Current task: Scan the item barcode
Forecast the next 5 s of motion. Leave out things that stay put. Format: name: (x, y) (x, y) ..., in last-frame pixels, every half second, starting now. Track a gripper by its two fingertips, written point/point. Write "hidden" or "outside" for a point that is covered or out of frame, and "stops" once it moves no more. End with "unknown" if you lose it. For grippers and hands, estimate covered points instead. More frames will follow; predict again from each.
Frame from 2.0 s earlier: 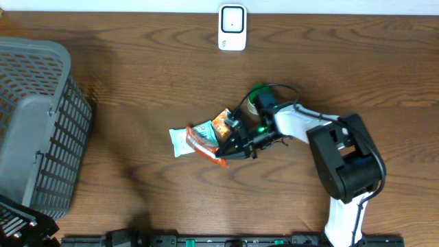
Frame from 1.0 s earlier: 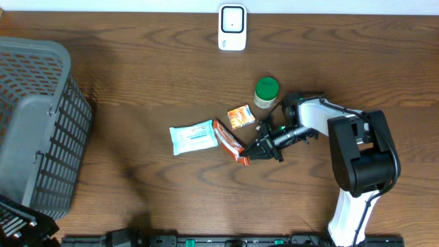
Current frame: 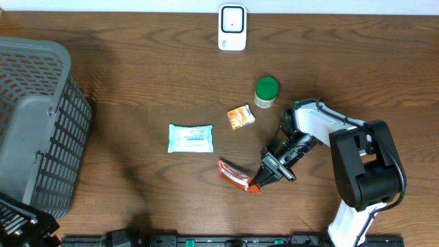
red snack bar: (238, 177) (237, 172) (237, 172) (237, 172) (248, 170) stops
robot's right gripper: (252, 187)/(252, 187) (261, 161)/(281, 188) (268, 168)/(268, 168) (226, 165)/(226, 165) (231, 166)/(231, 166) (226, 160)/(226, 160) (249, 147)/(249, 147) (248, 162)/(248, 162) (249, 160)/(249, 160) (246, 166)/(246, 166) (245, 161)/(245, 161)

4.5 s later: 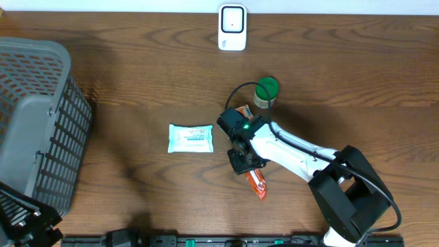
red snack bar: (250, 172) (249, 173) (249, 174) (249, 177) (250, 178) (250, 178) (245, 173) (238, 168) (240, 161) (247, 154) (253, 137)
robot's right gripper: (246, 166)/(246, 166) (245, 161)/(245, 161) (254, 180)/(254, 180) (250, 178)/(250, 178) (231, 184)/(261, 172) (238, 193)/(267, 184) (246, 191)/(263, 188) (241, 187)/(241, 187) (239, 173)/(239, 173) (251, 186)/(251, 186) (254, 154)/(254, 154)

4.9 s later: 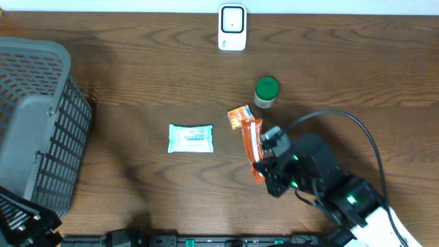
red snack bar: (253, 149) (253, 90) (253, 31) (249, 15) (246, 25) hidden hidden hidden hidden hidden hidden
robot's right gripper: (255, 164)/(255, 164) (246, 82)/(246, 82) (265, 23)/(265, 23) (262, 15)/(262, 15) (258, 28)/(258, 28) (257, 28)/(257, 28) (264, 14)/(264, 14) (409, 20)/(409, 20) outside (421, 121)/outside (298, 63)/(328, 61)

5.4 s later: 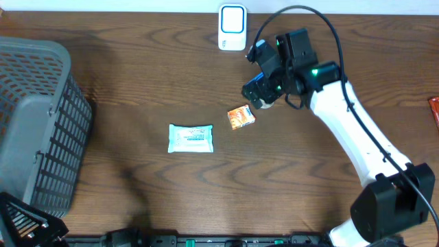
white jar with green lid: (265, 93) (265, 93) (265, 93) (265, 93) (268, 96) (266, 98) (260, 99) (254, 98) (241, 100) hidden hidden
robot's left gripper: outside/(0, 191) outside/(6, 188) outside/(6, 188) outside/(6, 188) outside/(5, 192) outside/(5, 194) outside/(6, 206) outside/(10, 204) outside/(10, 204) outside/(17, 199) outside/(31, 188)
robot's right gripper: (245, 90)/(271, 70) (256, 87)/(278, 65) (254, 100)/(275, 82) (256, 104)/(276, 88) (258, 102)/(273, 92) (257, 101)/(276, 98) (246, 99)/(265, 105) (242, 98)/(260, 107) (226, 98)/(243, 108) (216, 90)/(233, 95) (225, 26)/(250, 23)

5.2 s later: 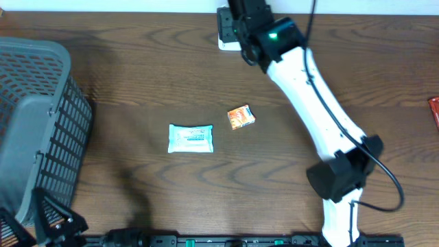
white jar with green lid: hidden hidden hidden hidden hidden (373, 66) (395, 94) (418, 123) (427, 134) stops
robot's left gripper: (2, 206)/(37, 186) (26, 186)/(58, 165) (39, 182)/(71, 161) (42, 183)/(73, 162) (41, 183)/(73, 162) (43, 184)/(74, 163) stops
robot's right gripper: (223, 17)/(247, 15) (214, 5)/(235, 3) (214, 3)/outside (230, 10)/(250, 7) (280, 36)/(303, 33) (401, 66)/(424, 75) (417, 124)/(431, 140) outside (328, 46)/(355, 59) (228, 105)/(255, 92) (231, 121)/(258, 109)

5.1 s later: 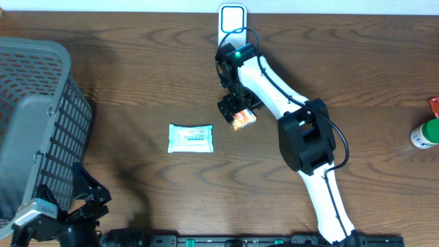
small orange packet: (243, 118) (243, 118) (242, 121) (243, 125) (245, 130) (243, 115) (236, 70) (228, 25) (223, 12) hidden (303, 22)
robot's right gripper: (230, 121)/(257, 109) (230, 119)/(251, 110) (235, 123)/(252, 116) (231, 126)/(247, 124) (232, 127)/(249, 127) (233, 129)/(247, 130) (225, 69)/(238, 71) (223, 1)/outside (218, 7)/(228, 5) (229, 15)/(238, 14) (348, 19)/(361, 19)

